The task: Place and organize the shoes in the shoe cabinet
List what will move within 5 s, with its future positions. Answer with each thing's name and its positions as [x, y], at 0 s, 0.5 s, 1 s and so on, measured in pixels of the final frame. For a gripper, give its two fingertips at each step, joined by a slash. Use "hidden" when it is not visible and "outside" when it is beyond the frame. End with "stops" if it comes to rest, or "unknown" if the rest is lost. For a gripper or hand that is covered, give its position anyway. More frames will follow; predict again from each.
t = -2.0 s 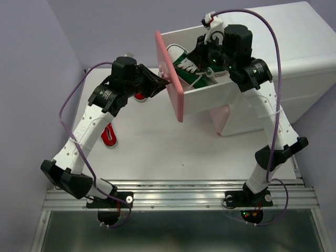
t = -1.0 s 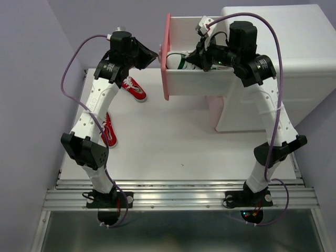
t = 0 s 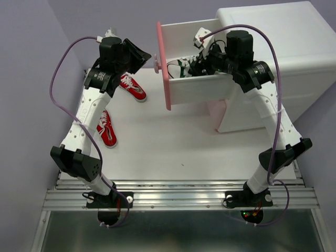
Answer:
green sneaker: [195, 67] [195, 66] [195, 68] [195, 68] [195, 68] [196, 67] [200, 65] [214, 62] [232, 60] [240, 59] hidden
green sneaker: hidden [196, 77] [196, 79] [197, 81] [197, 81] [198, 81] [202, 79] [215, 76] [233, 73] [243, 71] hidden
drawer with dark pink front: [195, 64] [195, 64] [194, 67] [195, 70] [195, 70] [196, 70] [200, 67] [214, 62] [231, 59] [242, 59] [250, 58]
white shoe cabinet: [272, 67] [272, 67] [272, 66] [271, 66] [271, 66] [272, 66] [274, 65] [279, 66] stops
robot's left gripper: [145, 61]/[150, 55] [140, 67]/[148, 58] [140, 72]/[148, 63] [137, 78]/[146, 69] [126, 82]/[139, 67] [134, 80]/[146, 66] [151, 77]/[163, 64] [165, 67]/[177, 56] [196, 61]/[206, 53] [211, 55]/[218, 48] [227, 61]/[235, 50]
robot's right gripper: [188, 71]/[199, 54] [179, 55]/[193, 39] [164, 71]/[175, 53] [188, 82]/[198, 61] [179, 48]/[198, 28] outside [272, 2]/[299, 9] [268, 30]/[293, 36] [261, 34]/[284, 37] [258, 34]/[279, 36] [255, 34]/[275, 36]

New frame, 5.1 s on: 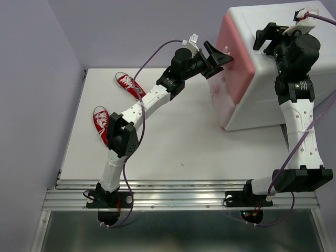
drawer with light pink front: [239, 95] [239, 95] [238, 95] [238, 95] [238, 95] [234, 95] [213, 96] [195, 97] stops
robot's left gripper: [222, 68]/[232, 58] [184, 87]/[195, 77] [197, 97]/[209, 92] [202, 83]/[216, 80] [204, 92]/[215, 91] [201, 93]/[207, 92] [158, 103]/[163, 102] [139, 99]/[156, 92] [115, 110]/[129, 96] [109, 115]/[122, 100] [96, 126]/[108, 111]
robot's right gripper: [253, 34]/[274, 36] [248, 33]/[269, 34] [245, 33]/[266, 34] [245, 33]/[266, 35] [245, 33]/[266, 35] [244, 33]/[265, 35] [245, 33]/[265, 35] [243, 33]/[265, 34] [220, 19]/[242, 21] [185, 24]/[208, 14] [140, 77]/[155, 60]

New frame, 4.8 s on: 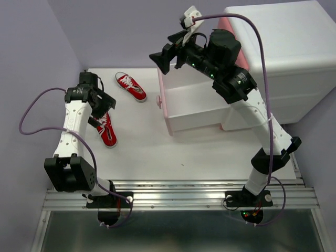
red sneaker: [105, 127] [105, 127] [104, 128] [113, 108] [146, 75] [181, 80] [200, 89] [201, 102] [200, 105] [200, 107] [200, 110]
robot's left gripper: [101, 123]/[113, 108] [95, 129]/[107, 116] [103, 126]/[103, 126] [106, 99]/[106, 99] [153, 59]/[153, 59] [191, 64]/[191, 64] [201, 76]/[201, 76] [201, 100]/[201, 99] [195, 104]/[195, 104] [197, 107]/[197, 107] [197, 111]/[203, 95]
robot's right gripper: [151, 53]/[169, 36] [145, 84]/[161, 70] [158, 87]/[176, 73] [147, 100]/[164, 87] [181, 75]/[205, 73] [207, 58]/[230, 61] [200, 68]/[224, 70] [195, 82]/[218, 81] [190, 84]/[212, 82] [189, 86]/[212, 83] [192, 87]/[215, 83]

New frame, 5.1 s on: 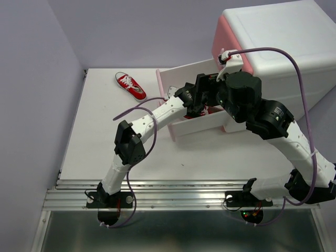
red sneaker: [131, 87] [131, 87] [131, 87] [131, 87] [131, 87] [132, 86] [146, 63] [176, 47] [186, 73] [192, 87] [195, 96]
robot's left gripper: [197, 111]/[203, 93] [186, 75]/[195, 56] [125, 73]/[136, 57] [122, 93]/[131, 82] [123, 87]/[131, 77] [128, 89]/[129, 88] [128, 57]/[129, 55] [187, 60]/[188, 58] [196, 82]/[197, 78] [192, 89]/[193, 86] [192, 102]/[192, 99]
robot's right gripper: [192, 87]/[215, 83] [184, 77]/[207, 71] [179, 82]/[201, 73] [178, 91]/[200, 81] [178, 95]/[199, 85] [178, 95]/[199, 86] [183, 92]/[205, 86] [196, 84]/[220, 82] [201, 83]/[225, 83] [200, 87]/[224, 86] [201, 91]/[225, 89]

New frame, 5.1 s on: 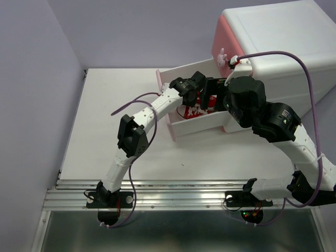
drawer with dark pink front: [249, 59] [249, 59] [249, 59] [248, 60] [247, 60] [248, 59] [248, 59] [248, 59] [249, 59] [250, 59] [256, 59]
drawer with light pink front: [195, 100] [195, 100] [195, 100] [195, 100] [194, 101] [195, 100] [195, 100] [195, 100] [196, 99] [197, 98] [217, 97]
white shoe cabinet: [276, 66] [276, 66] [276, 66] [275, 66] [274, 66] [275, 66] [275, 66] [275, 66] [276, 66] [278, 66] [285, 70]
robot's left gripper: [192, 102]/[193, 99] [200, 99]/[203, 82] [204, 98]/[206, 81] [207, 91]/[209, 73] [198, 80]/[199, 61] [157, 52]/[163, 31] [124, 102]/[133, 83] [131, 109]/[143, 94] [145, 113]/[159, 102] [151, 111]/[165, 100] [198, 100]/[212, 89]
robot's right gripper: [201, 92]/[225, 90] [201, 92]/[225, 91] [200, 93]/[224, 91] [201, 93]/[225, 92] [200, 92]/[223, 91] [172, 80]/[194, 71] [158, 102]/[177, 94] [171, 34]/[196, 29] [254, 6]/[280, 15] [254, 33]/[277, 39] [248, 41]/[268, 45]

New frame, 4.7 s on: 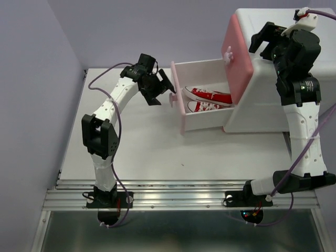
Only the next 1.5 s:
drawer with dark pink front: [254, 59] [258, 60] [261, 61] [261, 62]
drawer with light pink front: [206, 96] [225, 97] [243, 98] [246, 99]
robot's left gripper: [162, 104]/[176, 92] [217, 108]/[230, 96] [204, 106]/[218, 94] [141, 77]/[154, 62]

